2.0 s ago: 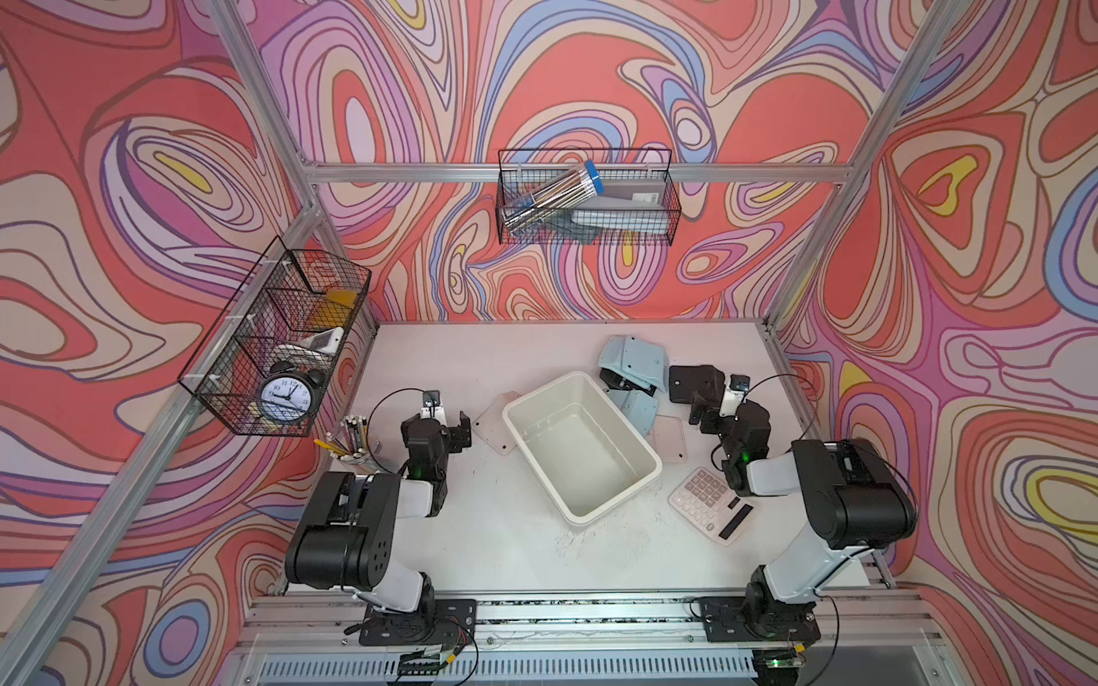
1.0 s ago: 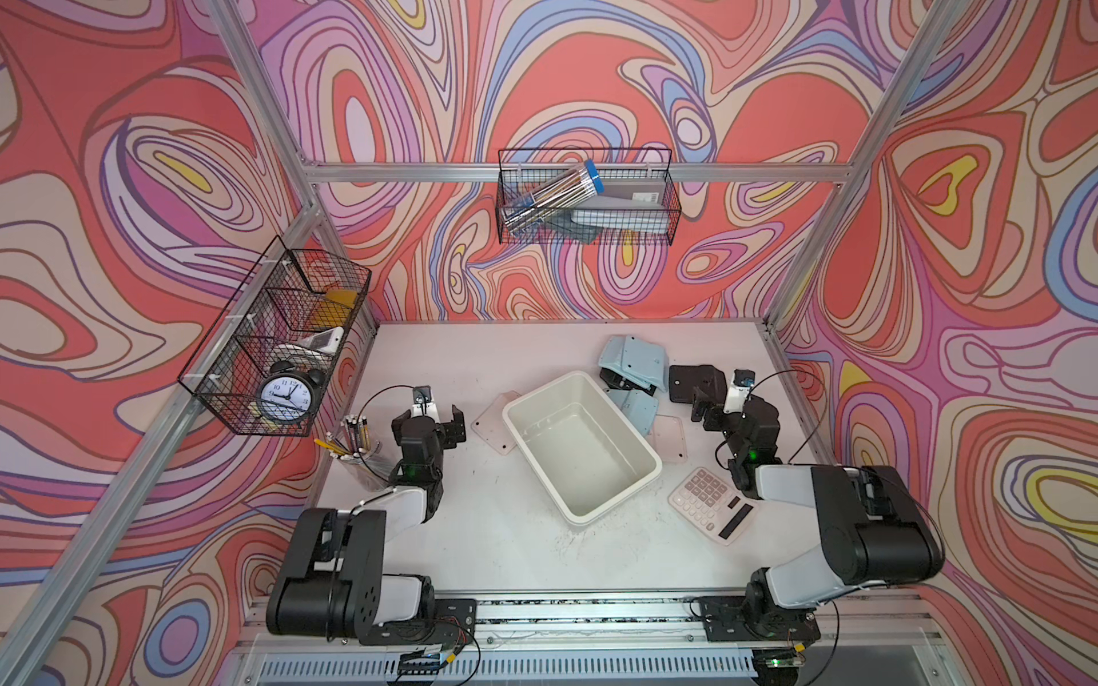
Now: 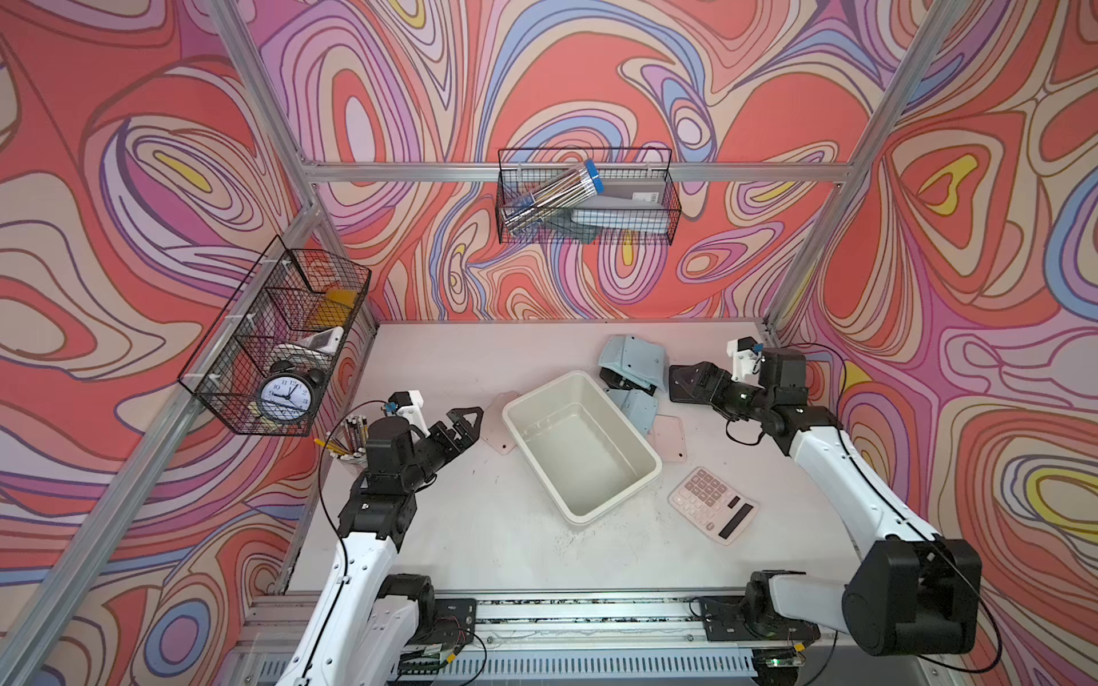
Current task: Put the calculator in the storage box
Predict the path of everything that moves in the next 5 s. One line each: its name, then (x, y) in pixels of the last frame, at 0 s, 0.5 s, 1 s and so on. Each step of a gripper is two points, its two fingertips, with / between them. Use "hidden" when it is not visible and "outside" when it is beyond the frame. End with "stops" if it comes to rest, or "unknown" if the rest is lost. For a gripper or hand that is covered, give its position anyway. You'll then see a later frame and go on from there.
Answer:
white storage box: (582, 446) (582, 446) (557, 460) (538, 441) (534, 431) (543, 439) (554, 448) stops
pink calculator with black display: (712, 504) (712, 504) (712, 504) (712, 504) (712, 504) (712, 504) (712, 504) (712, 504) (709, 501) (692, 484) (680, 458)
plain pink calculator: (501, 422) (501, 422) (499, 415) hidden hidden hidden (492, 384) stops
left gripper: (480, 410)/(451, 412) (499, 434)/(470, 425) (514, 442)/(489, 429) (499, 428)/(481, 410) (498, 417)/(480, 397) (510, 424)/(493, 403) (523, 432)/(506, 410) stops
right gripper: (679, 376)/(707, 365) (616, 410)/(642, 394) (579, 437)/(603, 420) (552, 420)/(573, 404) (549, 415)/(568, 400) (613, 425)/(629, 405) (681, 436)/(695, 412) (742, 485)/(734, 458) (740, 516)/(728, 478) (720, 498)/(707, 465) (708, 476)/(691, 451)

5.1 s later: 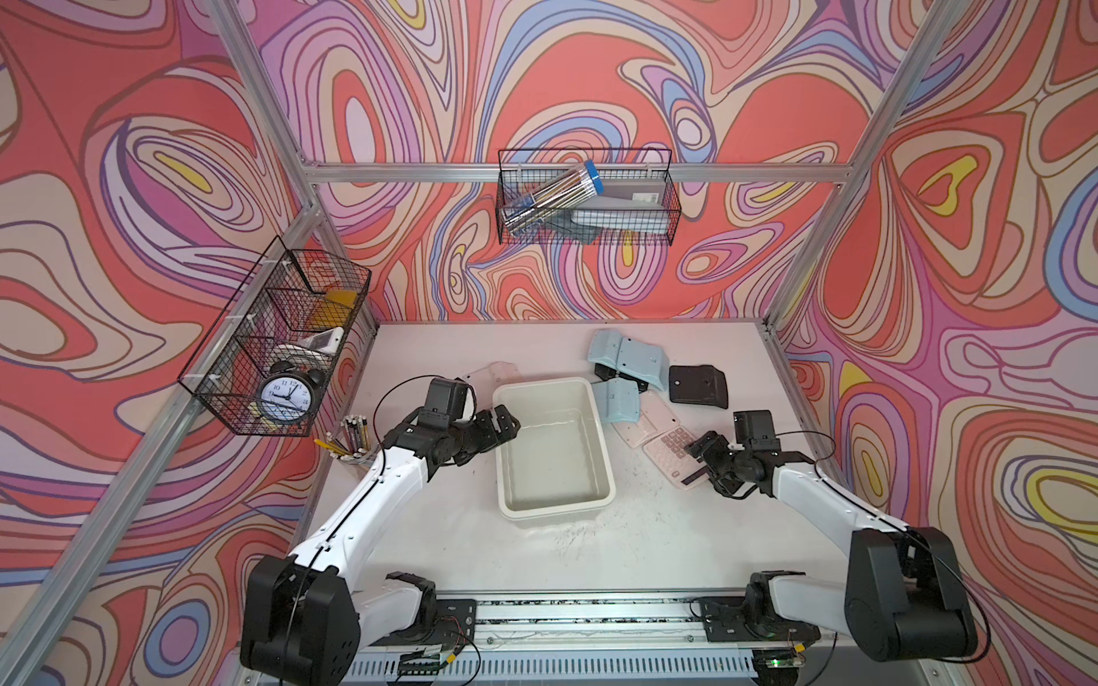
pink calculator with black display: (678, 453) (679, 453) (679, 453) (682, 447) (683, 414) (655, 377) (619, 384) (583, 393) (554, 423) (551, 436) (552, 440)
left gripper: (520, 429)/(503, 405) (515, 429)/(499, 405) (510, 430)/(494, 407) (507, 431)/(490, 409) (512, 433)/(494, 411) (521, 438)/(504, 417) (528, 442)/(513, 421) (533, 446)/(521, 423) (518, 446)/(507, 420) stops
right gripper: (705, 472)/(688, 448) (705, 473)/(694, 457) (704, 477)/(697, 463) (706, 472)/(701, 462) (708, 441)/(703, 434) (684, 399)/(683, 392) (648, 397)/(648, 389) (612, 395)/(613, 387) (576, 411)/(574, 402) (571, 420)/(564, 410) (570, 413)/(565, 399)

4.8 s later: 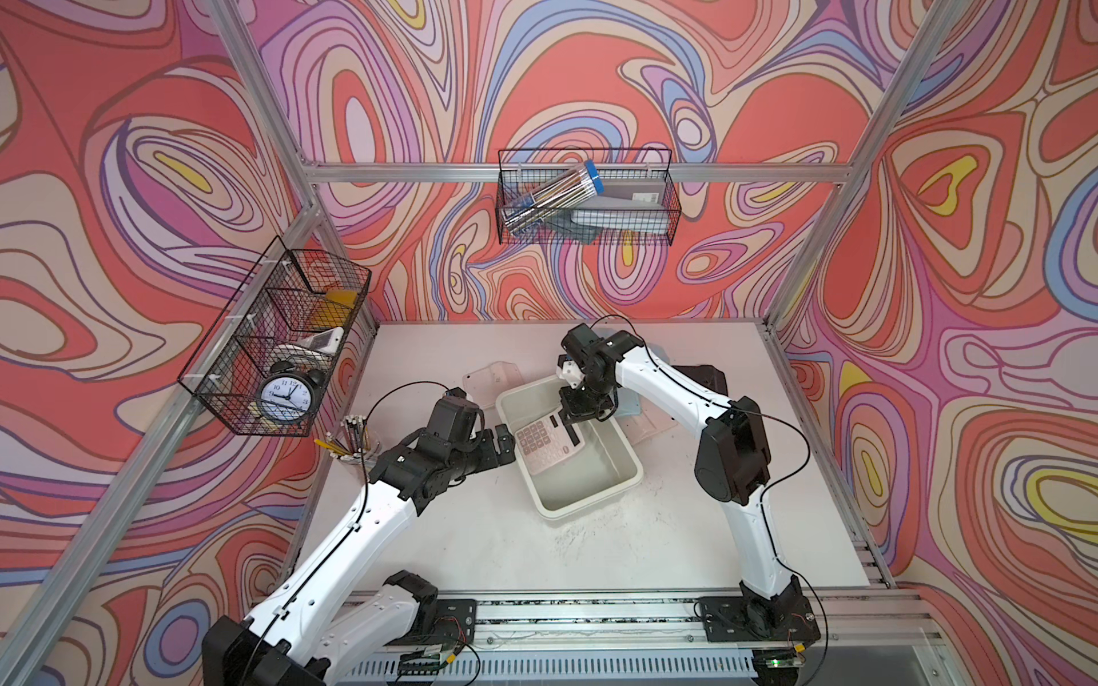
white storage box: (570, 446) (570, 446) (561, 451) (548, 457) (537, 461) stops
light blue calculator: (616, 401) (616, 401) (614, 401) (611, 401) (609, 400) (609, 400) (608, 400) (604, 400) (597, 400) (592, 396) (583, 394)
left gripper: (515, 451)/(503, 424) (516, 450)/(504, 424) (518, 438)/(503, 413) stops
right gripper: (570, 422)/(561, 412) (571, 401)/(570, 381) (575, 423)/(576, 402) (584, 437)/(589, 415) (609, 414)/(621, 393) (633, 390)/(647, 370) (627, 394)/(642, 376) (622, 398)/(634, 382) (616, 401)/(628, 388) (609, 396)/(621, 388) (602, 398)/(611, 391)

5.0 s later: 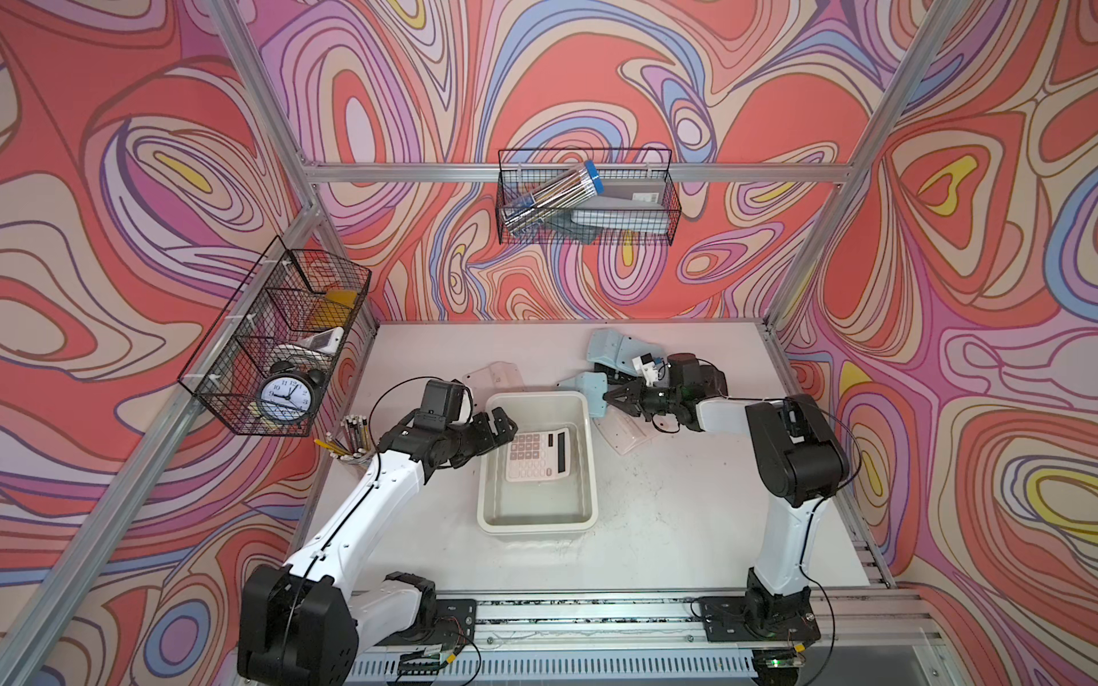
light blue calculator: (583, 394) (602, 389) (609, 427) (607, 429) (606, 430) (606, 430) (600, 429) (600, 424) (605, 420) (618, 407) (626, 409)
plain pink calculator: (628, 427) (635, 425) (642, 424) (642, 424) (642, 424) (642, 424) (642, 424) (642, 424) (642, 423) stops
left gripper: (516, 430)/(499, 406) (513, 439)/(494, 417) (515, 442)/(496, 422) (518, 442)/(499, 420) (519, 442)/(500, 420) (520, 442)/(501, 420) (522, 446)/(504, 424) (523, 446)/(506, 424) (527, 440)/(510, 418) (542, 430)/(527, 409) (541, 438)/(531, 413)
right gripper: (602, 398)/(611, 391) (616, 379)/(619, 372) (628, 381)/(637, 369) (621, 410)/(637, 398) (612, 412)/(632, 421) (606, 413)/(628, 430) (599, 420)/(621, 439) (600, 415)/(618, 429) (603, 414)/(616, 422) (614, 401)/(625, 408) (624, 400)/(634, 407)

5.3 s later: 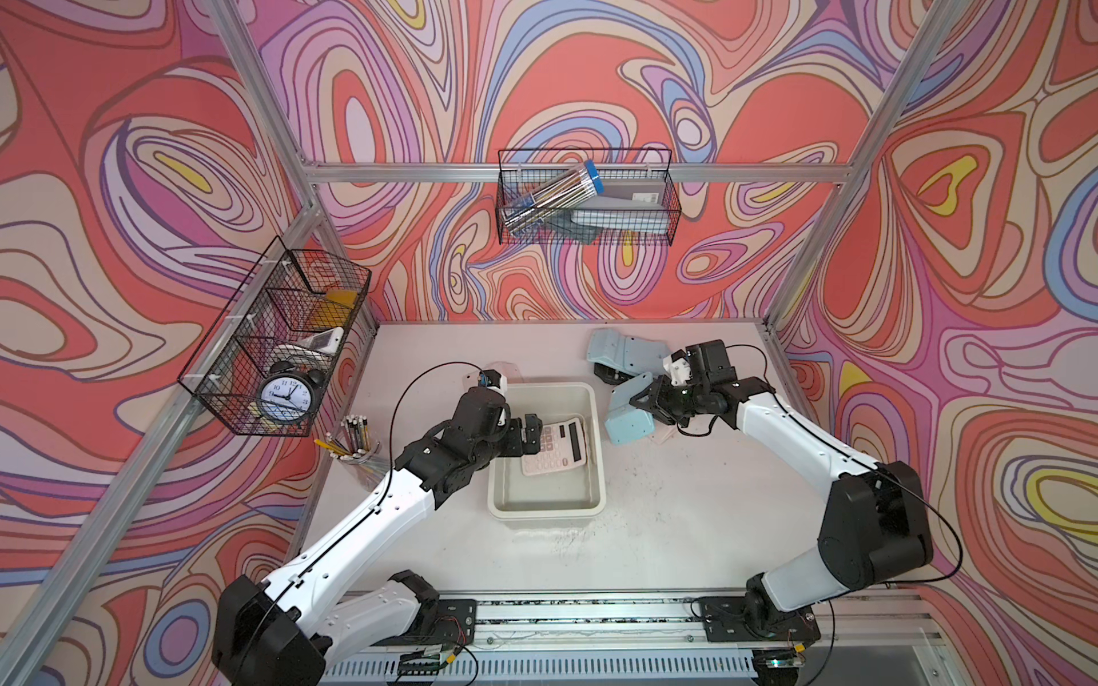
light blue calculator: (631, 410) (648, 393) (643, 400) (630, 400) (628, 401) hidden hidden (621, 442) (621, 444) (624, 457) (623, 462)
plain pink calculator: (652, 418) (661, 417) (661, 417) (661, 417) (661, 417) (661, 417) (663, 415) (665, 414) (672, 420) stops
left gripper: (540, 442)/(534, 415) (595, 424)/(576, 417) (637, 449)/(621, 420) (657, 429)/(635, 408) (657, 418)/(611, 412) (661, 412)/(614, 394) (606, 421)/(580, 401) (551, 430)/(546, 407) (522, 449)/(521, 421) stops
right gripper: (630, 400)/(640, 406) (650, 377)/(661, 386) (645, 381)/(662, 393) (647, 379)/(662, 393) (650, 377)/(664, 394) (638, 360)/(671, 389) (627, 371)/(651, 380) (616, 382)/(630, 371) (607, 401)/(618, 383) (607, 420)/(616, 403) (608, 430)/(618, 417)

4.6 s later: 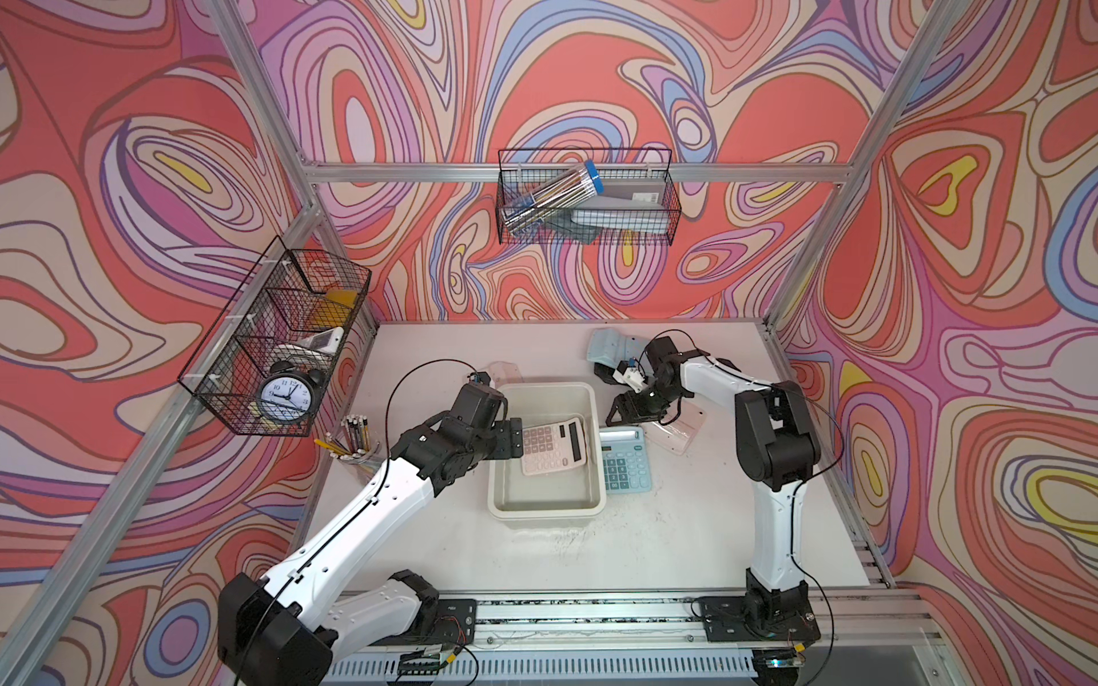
light blue calculator: (624, 460) (623, 462) (625, 456) (629, 448) (634, 434) (639, 412) (609, 432) (579, 453) (564, 480) (561, 487) (562, 490)
left gripper: (522, 449)/(520, 420) (523, 451)/(521, 420) (515, 448)/(512, 418) (505, 445)/(500, 414) (502, 443)/(494, 413) (519, 446)/(508, 419) stops
right gripper: (607, 424)/(616, 406) (609, 432)/(619, 419) (621, 429)/(630, 418) (636, 422)/(643, 412) (653, 411)/(657, 403) (663, 394)/(665, 385) (630, 416)/(630, 406) (598, 438)/(594, 427) (578, 468)/(568, 458) (578, 482)/(563, 473) (584, 479)/(565, 471)

